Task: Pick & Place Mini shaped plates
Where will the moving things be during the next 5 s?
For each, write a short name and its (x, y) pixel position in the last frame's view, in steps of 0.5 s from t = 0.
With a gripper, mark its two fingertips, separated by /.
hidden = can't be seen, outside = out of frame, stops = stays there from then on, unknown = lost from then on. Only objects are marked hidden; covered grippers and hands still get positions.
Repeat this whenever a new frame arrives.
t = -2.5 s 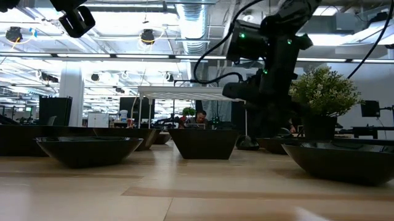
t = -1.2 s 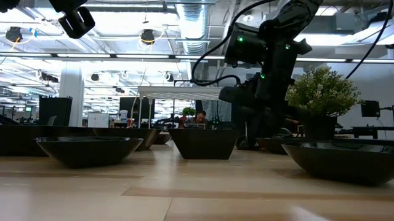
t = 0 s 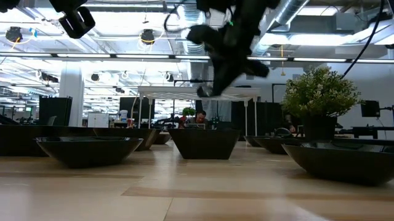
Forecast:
small black mini dish: (207, 92) (204, 43) (244, 63) (244, 68) (243, 73) (243, 79) (243, 86) stops
robot's left gripper: outside (122, 9)/outside (137, 28)/(135, 15) (142, 35)/(141, 23) (142, 35)/(141, 23) (142, 35)/(141, 23) (141, 33)/(140, 21) (140, 36)/(139, 23) (136, 31)/(134, 17) (129, 22)/(126, 7) (125, 17)/(121, 1)
robot's right gripper: (213, 94)/(213, 94) (208, 47)/(208, 47) (244, 65)/(244, 65) (246, 80)/(246, 80) (243, 79)/(243, 79) (242, 78)/(244, 79) (229, 57)/(230, 59) outside outside outside outside

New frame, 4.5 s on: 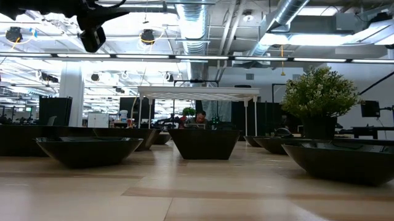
robot's left gripper: (129, 22)/(126, 7) (125, 17)/(121, 1) outside outside (116, 37)/(113, 26) (99, 82)/(96, 75) (117, 62)/(115, 52) (118, 61)/(116, 50) (118, 61)/(116, 50) (117, 63)/(115, 53) (91, 110)/(91, 104)
robot's right gripper: outside outside outside outside (258, 44)/(259, 46) (246, 70)/(247, 72) (209, 86)/(210, 86) (200, 110)/(201, 111) (198, 116)/(199, 117) (203, 94)/(205, 96) (246, 42)/(245, 46)

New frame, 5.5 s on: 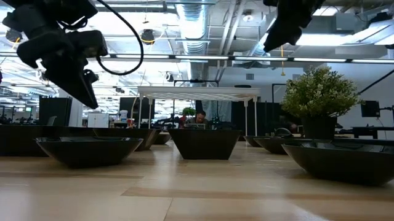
black square mini dish: hidden hidden hidden hidden hidden hidden (113, 86) (136, 42) (156, 66) (165, 80) (166, 83)
robot's left gripper: (95, 119)/(91, 117) (91, 138)/(86, 139) (95, 143)/(91, 144) (98, 141)/(95, 143) (98, 141)/(96, 142) (95, 138)/(95, 138) (107, 82)/(107, 82) (135, 34)/(135, 34) (160, 66)/(160, 66) (165, 88)/(165, 88) (163, 92)/(163, 93)
robot's right gripper: (265, 44)/(265, 49) (267, 48)/(266, 53) (267, 48)/(267, 53) (267, 48)/(266, 53) (267, 48)/(267, 53) (267, 48)/(267, 53) (261, 45)/(261, 50) (254, 40)/(254, 45) (251, 51)/(253, 53) stops

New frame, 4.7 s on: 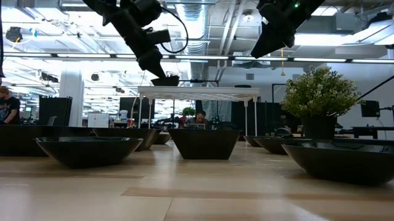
black square mini dish: (38, 141) (38, 141) (38, 141) (38, 141) (38, 141) (38, 141) (38, 141) (38, 141) (39, 136) (42, 112) (67, 74)
robot's left gripper: (165, 89)/(165, 89) (161, 93)/(162, 94) (158, 71)/(159, 72) (133, 68)/(130, 63) (69, 84)/(56, 78) (35, 86)/(10, 74) (18, 129)/outside (16, 162)/outside (9, 168)/outside outside (32, 64)/(32, 64)
robot's right gripper: (251, 54)/(254, 56) (251, 54)/(254, 56) (251, 54)/(253, 56) (245, 46)/(248, 49) (244, 27)/(246, 32) (245, 31)/(247, 36) (243, 59)/(246, 62) (243, 58)/(245, 61) (244, 57)/(246, 60) (244, 57)/(246, 60) (242, 54)/(244, 58)

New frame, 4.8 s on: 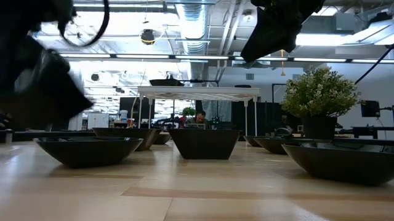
black square mini dish: (44, 98) (101, 38) (144, 14) (157, 37) (166, 60) (168, 70) (168, 80) (168, 83) stops
robot's left gripper: (3, 103)/(2, 103) (93, 24)/(93, 24) (144, 13)/(144, 13) (156, 56)/(156, 56) (165, 74)/(165, 74) (167, 83)/(167, 83) (165, 85)/(164, 87) (164, 62)/(165, 63) (157, 61)/(156, 59) (136, 63)/(131, 60) (121, 81)/(114, 79)
robot's right gripper: (243, 55)/(245, 59) (241, 54)/(244, 58) (234, 58)/(236, 60) (229, 67)/(232, 66) (230, 69)/(234, 68) (230, 69)/(234, 68) (231, 69)/(234, 68) (231, 69)/(234, 69) (235, 74)/(238, 73) (234, 70)/(237, 70) (237, 68)/(240, 69)

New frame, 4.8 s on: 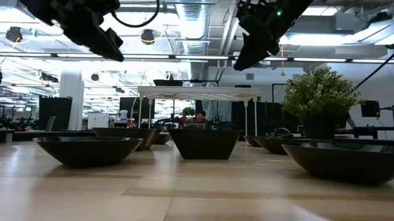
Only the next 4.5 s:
robot's left gripper: (123, 72)/(116, 68) (123, 93)/(115, 92) (115, 130)/(106, 132) (116, 133)/(107, 134) (118, 132)/(106, 134) (117, 141)/(106, 144) (119, 141)/(108, 144) (113, 154)/(101, 159) stops
robot's right gripper: (234, 68)/(237, 69) (245, 80)/(248, 81) (250, 81)/(253, 82) (249, 81)/(252, 82) (249, 81)/(252, 82) (249, 81)/(252, 82) (249, 80)/(252, 82) (246, 78)/(250, 80) stops

